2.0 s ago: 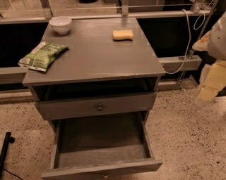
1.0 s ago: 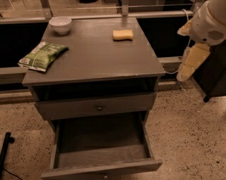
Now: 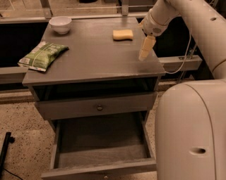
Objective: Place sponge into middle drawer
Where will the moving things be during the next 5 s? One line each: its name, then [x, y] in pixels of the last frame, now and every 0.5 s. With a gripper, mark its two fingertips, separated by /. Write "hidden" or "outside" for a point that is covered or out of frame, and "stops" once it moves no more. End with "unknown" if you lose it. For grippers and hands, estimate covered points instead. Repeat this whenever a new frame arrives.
robot gripper: [141, 59]/[139, 26] [136, 52]/[138, 19] [131, 47]/[136, 18] [124, 43]/[134, 20] [112, 43]/[124, 23] [112, 40]/[123, 22] [110, 36]/[122, 21] [111, 33]/[123, 20] [113, 32]/[125, 20] [115, 36]/[126, 22] [117, 39]/[127, 25]

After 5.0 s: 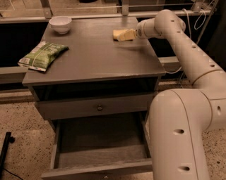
yellow sponge: [123, 35] [123, 35] [122, 34] [121, 32] [113, 25] [107, 19] [104, 15] [109, 8] [113, 0] [110, 5] [105, 13]
robot gripper: [117, 39]/[127, 25] [123, 37]/[128, 30] [125, 35]/[128, 31] [125, 34]/[128, 30] [119, 26]/[121, 22] [114, 20]/[117, 15] [113, 15]/[115, 10] [118, 8]/[120, 5] [124, 0]/[126, 0] [121, 5]/[123, 2] [119, 16]/[121, 9]

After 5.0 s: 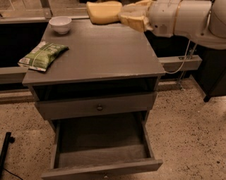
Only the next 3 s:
yellow sponge: [105, 13] [96, 33] [100, 52] [105, 83] [115, 125] [115, 143] [115, 144]
robot gripper: [119, 16]/[121, 9] [111, 35]/[114, 27] [114, 54]/[116, 48] [116, 86]/[119, 80] [124, 127]/[125, 122] [123, 144]/[125, 140] [122, 146]/[124, 141]

